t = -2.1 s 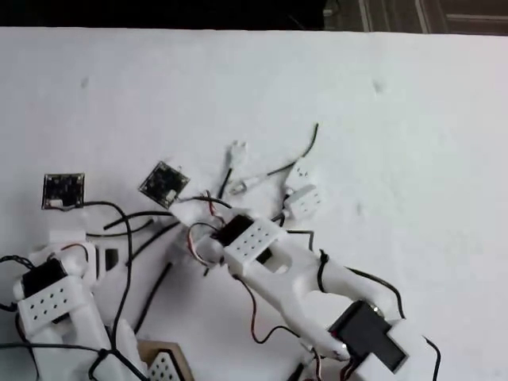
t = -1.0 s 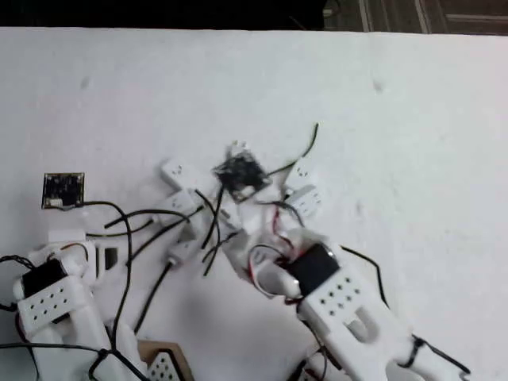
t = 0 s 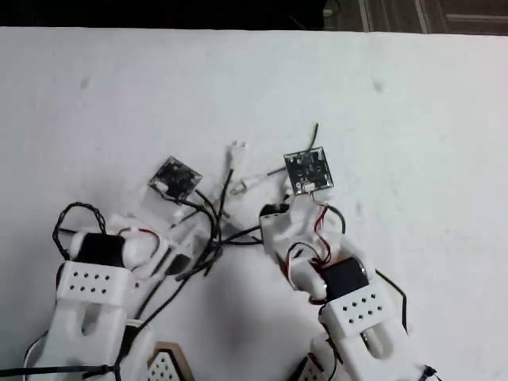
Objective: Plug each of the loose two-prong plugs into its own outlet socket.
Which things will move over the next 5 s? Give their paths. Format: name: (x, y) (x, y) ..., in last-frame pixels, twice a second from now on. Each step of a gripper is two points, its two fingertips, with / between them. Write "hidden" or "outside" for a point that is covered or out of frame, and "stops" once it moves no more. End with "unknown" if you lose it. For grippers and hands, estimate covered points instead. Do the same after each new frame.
white plug with black cord: (193, 230) (193, 230) (213, 248) (188, 175) (181, 113) (198, 125) (203, 129) stops
white outlet socket with black cord: (176, 206) (176, 206) hidden (176, 206) (176, 206) (176, 206) (176, 206) (176, 206) (176, 206) (178, 181) (181, 141)
left gripper: (168, 234)/(189, 254) (183, 234)/(198, 250) (200, 242)/(211, 252) (175, 174)/(185, 183) (173, 117)/(183, 125) (181, 111)/(193, 115) (172, 124)/(183, 135) (167, 156)/(180, 175) (168, 196)/(184, 217) (165, 194)/(176, 209) (156, 190)/(163, 201)
right gripper: (267, 208)/(284, 206) (267, 208)/(284, 206) (286, 198)/(303, 200) stops

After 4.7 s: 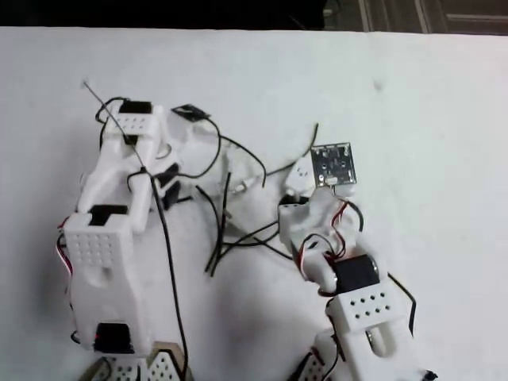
white outlet socket with black cord: (179, 155) (183, 132) stops
white outlet socket with black cord: hidden hidden hidden hidden hidden (163, 242) (164, 239) (176, 243) (184, 248) stops
left gripper: (161, 189)/(170, 202) (152, 190)/(159, 200) (168, 242)/(178, 252) (163, 234)/(175, 246) (158, 227)/(172, 239) (153, 227)/(167, 240) (152, 237)/(163, 247) (170, 243)/(180, 252) (167, 230)/(179, 242) (139, 230)/(156, 240) (122, 249)/(144, 257)
right gripper: (286, 198)/(303, 199) (286, 198)/(303, 199) (286, 198)/(303, 199) (286, 198)/(303, 199) (286, 198)/(303, 199) (286, 198)/(303, 199) (286, 198)/(303, 199) (286, 198)/(303, 199) (285, 198)/(303, 199) (284, 210)/(302, 208) (275, 246)/(294, 235)

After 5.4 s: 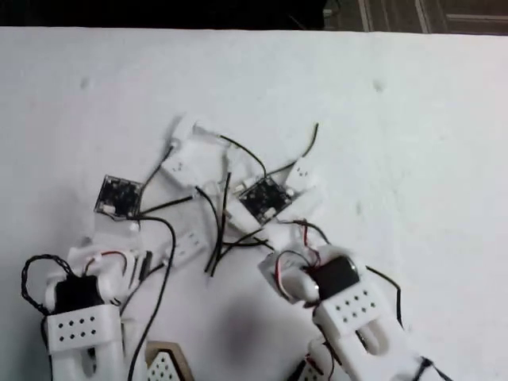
white plug with black cord: (237, 223) (237, 223) (282, 216) (326, 210) (370, 203) (413, 186) (336, 236) (329, 235) (324, 224) (321, 200) (318, 175)
white outlet socket with black cord: (303, 202) (303, 202) (319, 201) (335, 200) (351, 198) (368, 217) (368, 217) (368, 217) (368, 217) hidden hidden
right gripper: (268, 260)/(289, 246) (258, 254)/(276, 238) (297, 241)/(312, 230) (336, 229)/(348, 221) (375, 216)/(384, 213) (410, 218)/(419, 217) (337, 238)/(349, 237) (327, 241)/(339, 238) (320, 232)/(332, 228) (317, 205)/(330, 203) (314, 179)/(327, 178)

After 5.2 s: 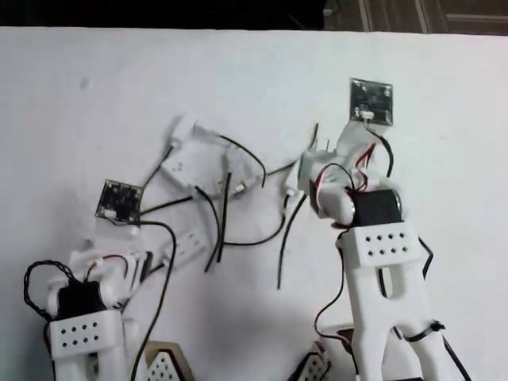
white plug with black cord: (317, 165) (321, 211) (329, 228) (336, 245) (343, 262) (326, 251) (309, 241) (302, 238) (301, 241) (294, 240) (297, 237)
right gripper: (313, 168)/(326, 168) (316, 210)/(329, 214) (324, 229)/(332, 228) (332, 249)/(336, 241) (340, 268)/(340, 254) (324, 258)/(327, 245) (308, 248)/(314, 236) (300, 245)/(308, 233) (299, 251)/(311, 236) (295, 256)/(311, 237) (294, 251)/(308, 232)

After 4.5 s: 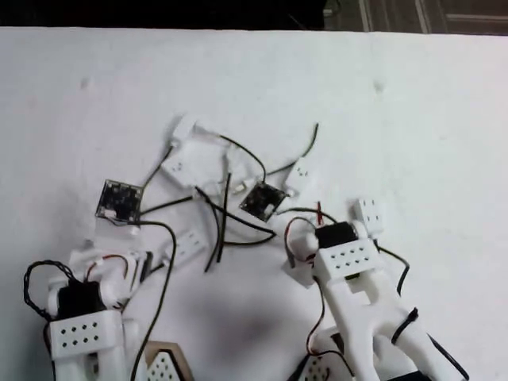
white plug with black cord: (294, 240) (297, 237) (302, 238) (302, 238) (304, 236) (313, 238) (297, 221) (257, 219) (233, 233) (235, 231) (225, 224)
left gripper: (119, 256)/(141, 264) (119, 256)/(141, 264) (119, 256)/(141, 264) (119, 256)/(141, 264) (119, 256)/(141, 264) (119, 256)/(141, 264) (122, 228)/(155, 230) (151, 204)/(190, 207) (172, 199)/(213, 211) (166, 200)/(206, 213) (103, 208)/(145, 207)
right gripper: (295, 256)/(311, 237) (294, 251)/(308, 232) (297, 247)/(308, 230) (299, 245)/(308, 231) (301, 242)/(310, 231) (309, 244)/(317, 234) (292, 229)/(305, 222) (248, 228)/(265, 220) (223, 239)/(241, 229) (221, 237)/(241, 228) (209, 226)/(230, 218)

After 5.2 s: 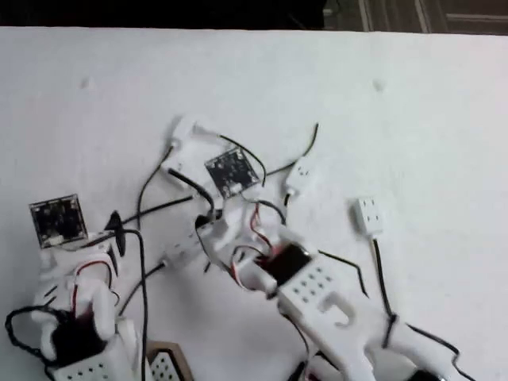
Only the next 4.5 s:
white plug with black cord: (214, 220) (193, 225) (193, 233) (195, 237) (197, 239) (199, 243) (198, 245) (197, 244) (196, 239) (184, 227)
left gripper: (75, 222)/(116, 211) (79, 227)/(119, 218) (79, 227)/(119, 218) (79, 227)/(119, 218) (80, 227)/(120, 219) (85, 226)/(125, 220) (83, 223)/(124, 217) (98, 225)/(133, 226) (148, 237)/(176, 256) (171, 240)/(193, 264)
right gripper: (201, 220)/(220, 214) (183, 227)/(200, 220) (184, 234)/(200, 226) (186, 240)/(201, 231) (188, 243)/(203, 233) (191, 247)/(206, 235) (206, 244)/(222, 232) (237, 232)/(256, 222) (264, 223)/(285, 216) (268, 224)/(286, 218)

